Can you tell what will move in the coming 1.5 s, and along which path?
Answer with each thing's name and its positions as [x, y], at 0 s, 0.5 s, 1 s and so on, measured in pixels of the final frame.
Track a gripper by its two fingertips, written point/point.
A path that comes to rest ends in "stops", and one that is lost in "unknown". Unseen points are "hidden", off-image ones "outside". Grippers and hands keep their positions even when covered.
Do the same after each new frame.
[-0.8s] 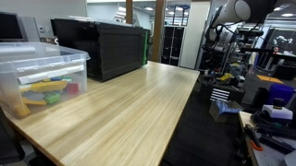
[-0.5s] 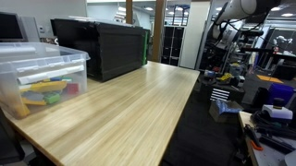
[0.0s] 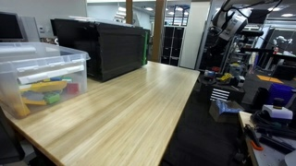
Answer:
black robot gripper: [206, 54]/[210, 57] [214, 39]/[217, 41] [216, 36]/[220, 37] [217, 35]/[222, 36]

